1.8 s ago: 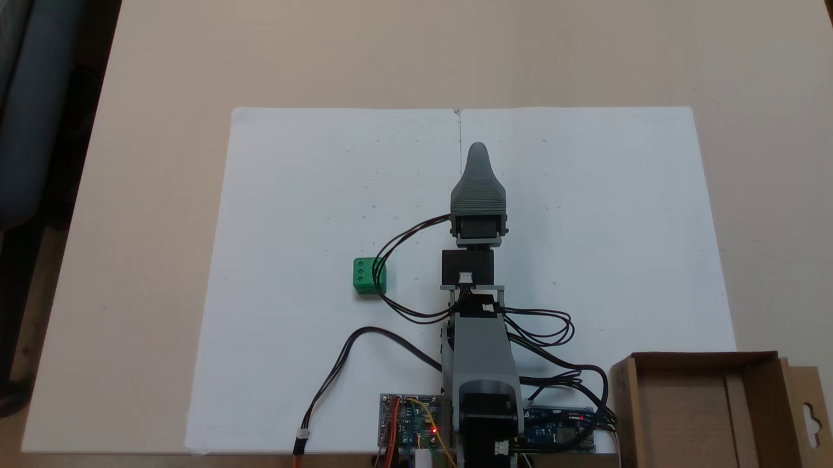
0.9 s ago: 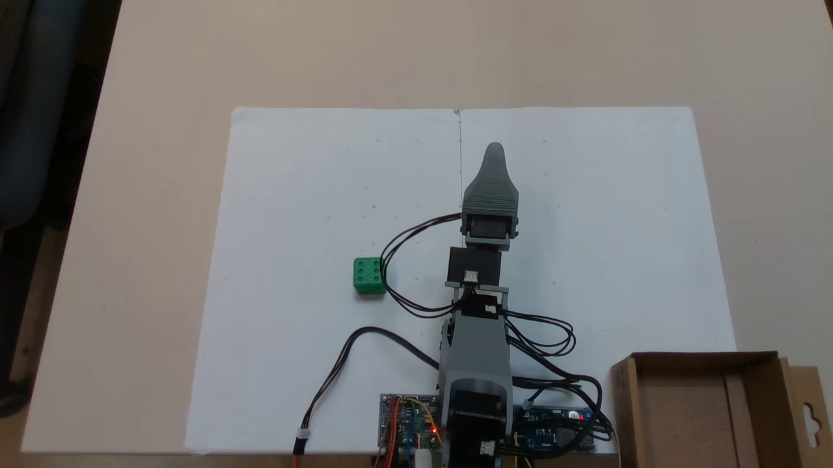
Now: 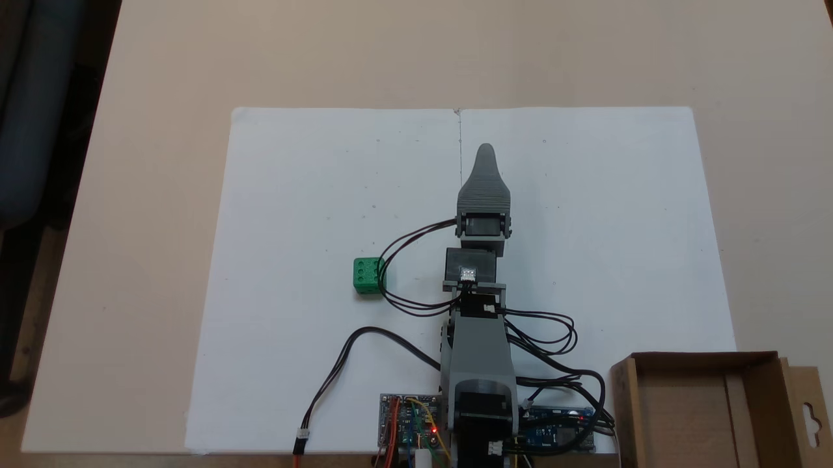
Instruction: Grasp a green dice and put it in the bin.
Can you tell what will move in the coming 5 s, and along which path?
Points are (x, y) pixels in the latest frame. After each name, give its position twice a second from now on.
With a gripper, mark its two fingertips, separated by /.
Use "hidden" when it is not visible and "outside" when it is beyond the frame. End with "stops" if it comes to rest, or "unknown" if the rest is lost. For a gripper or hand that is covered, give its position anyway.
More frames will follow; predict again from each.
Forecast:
gripper: (478, 150)/(477, 168) (447, 129)/(450, 168) (451, 148)/(450, 196) (438, 198)/(437, 249) (396, 198)/(398, 244) (383, 201)/(378, 247) (370, 210)/(367, 255) (360, 221)/(359, 265) (376, 241)/(374, 284) (372, 237)/(365, 280) (364, 247)/(359, 289)

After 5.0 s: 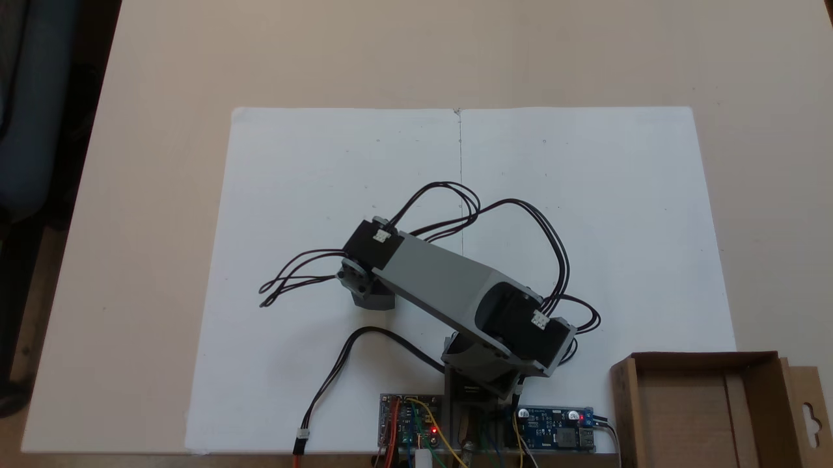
gripper: (364, 247)/(359, 289) (362, 249)/(358, 291) (363, 253)/(359, 293) (357, 260)/(354, 296) (359, 263)/(357, 299) (361, 264)/(358, 300) (363, 263)/(360, 298) (366, 273)/(364, 294) (405, 161)/(394, 181) (605, 124)/(586, 142) (771, 274)/(739, 283)

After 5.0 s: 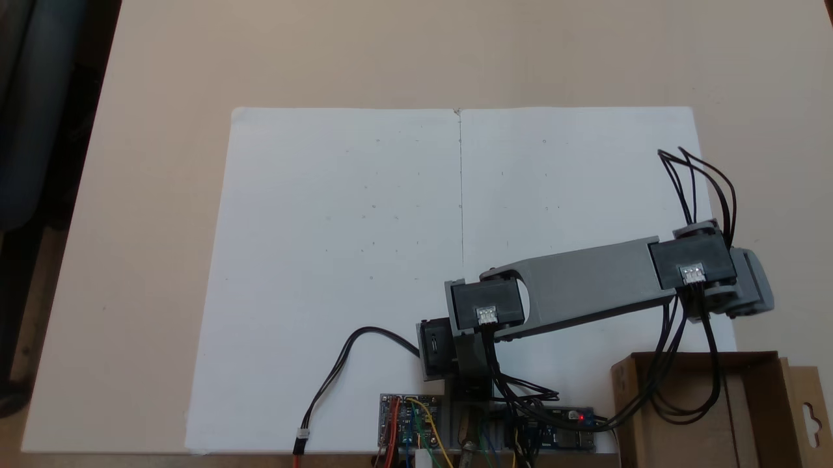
gripper: (771, 274)/(739, 283) (754, 367)/(722, 369) (762, 394)/(724, 396) outside/(768, 306) (663, 9)/(630, 63) outside/(478, 50) (469, 80)/(463, 121) (473, 112)/(467, 144) (484, 135)/(477, 157) (487, 154)/(480, 158) (488, 156)/(480, 158)

